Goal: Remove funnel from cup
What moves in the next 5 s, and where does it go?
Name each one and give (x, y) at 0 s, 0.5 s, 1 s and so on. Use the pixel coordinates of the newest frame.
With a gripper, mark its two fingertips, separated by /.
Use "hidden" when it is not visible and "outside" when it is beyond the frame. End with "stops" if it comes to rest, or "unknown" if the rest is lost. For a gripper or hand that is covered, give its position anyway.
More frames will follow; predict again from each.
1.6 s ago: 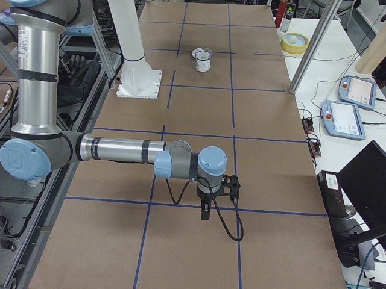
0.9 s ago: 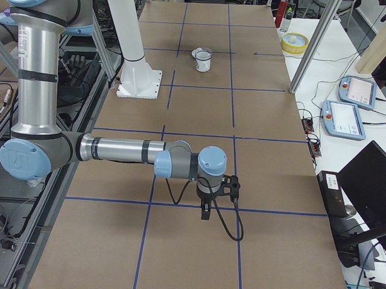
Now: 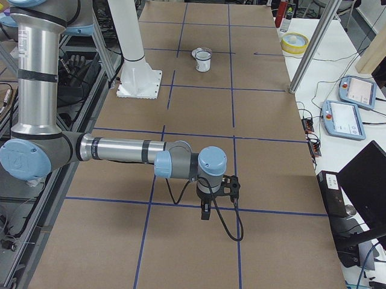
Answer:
clear funnel: (203, 54) (203, 54) (203, 54) (203, 54) (203, 54) (203, 54) (203, 54) (203, 54) (203, 52) (203, 49) (211, 45)
robot's left gripper: outside outside outside outside outside/(225, 3) (219, 23)/(221, 26) (206, 47)/(209, 53) (200, 58)/(202, 63) (202, 61)/(203, 62) (204, 59)/(204, 59) (208, 45)/(208, 45)

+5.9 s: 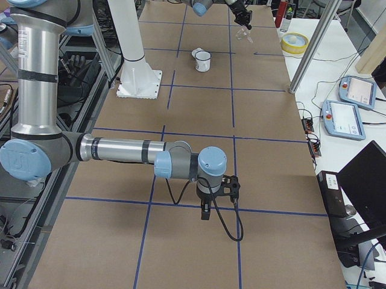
clear funnel: (244, 34) (249, 45) (254, 56) stops
robot's left gripper: (248, 32)/(248, 31) (261, 40)/(261, 40) (257, 52)/(258, 52) (255, 55)/(258, 53) (249, 47)/(256, 44) (232, 32)/(237, 33) (214, 16)/(216, 20) (206, 29)/(205, 35) (205, 42)/(203, 48) (200, 46)/(197, 52) (199, 47)/(197, 54)

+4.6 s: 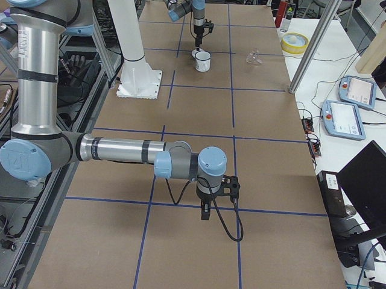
white lid with knob: (198, 54) (198, 54) (198, 54) (198, 53) (198, 51) (199, 48) (201, 45) (204, 42) (205, 47) (206, 52) (204, 53)
robot's left gripper: (199, 47)/(197, 53) (199, 48)/(197, 54) (199, 48)/(197, 54) (199, 49)/(197, 55) (198, 52)/(197, 54) (197, 44)/(197, 46) (197, 32)/(196, 34) (204, 40)/(204, 43) (207, 47)/(207, 50) (205, 49)/(205, 52) (203, 51)/(203, 53)

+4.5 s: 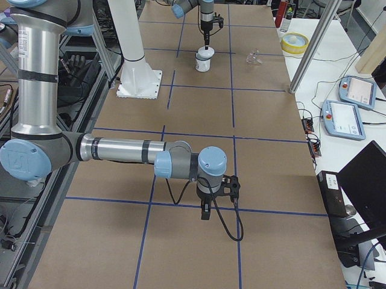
robot's left gripper: (205, 49)/(205, 52) (203, 51)/(203, 53) (202, 51)/(202, 53) (202, 51)/(202, 54) (202, 51)/(202, 54) (202, 47)/(202, 54) (209, 35)/(208, 41) (220, 11)/(218, 17) outside/(215, 1) outside/(212, 1) outside

